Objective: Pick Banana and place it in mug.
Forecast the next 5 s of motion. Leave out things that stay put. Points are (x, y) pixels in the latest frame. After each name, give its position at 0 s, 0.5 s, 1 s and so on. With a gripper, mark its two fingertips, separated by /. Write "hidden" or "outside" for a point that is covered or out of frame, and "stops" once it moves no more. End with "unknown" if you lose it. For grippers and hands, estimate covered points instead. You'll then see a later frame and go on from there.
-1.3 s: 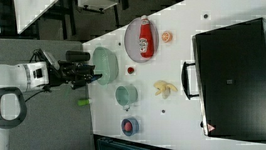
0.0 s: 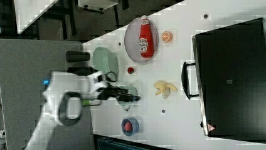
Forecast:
yellow peeled toy banana: (165, 88) (165, 88) (165, 88) (163, 86) (161, 85) (138, 87) (111, 89) (103, 91) (107, 94) (111, 96) (118, 96)
black robot gripper: (140, 98)/(128, 91) (154, 91)/(147, 87) (166, 85)/(161, 83) (166, 85)/(162, 83) (166, 85)/(163, 84) (145, 87)/(142, 86) (119, 90)/(116, 90) (111, 93)/(108, 93) (114, 95)/(112, 95) (117, 98)/(115, 97) (121, 100)/(118, 99)

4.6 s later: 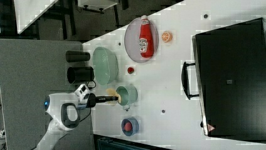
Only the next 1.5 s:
yellow peeled toy banana: (113, 97) (120, 96) (126, 96) (126, 96)
black robot gripper: (118, 99)/(116, 98) (122, 100)/(118, 99) (123, 101)/(118, 99) (103, 95)/(92, 89)

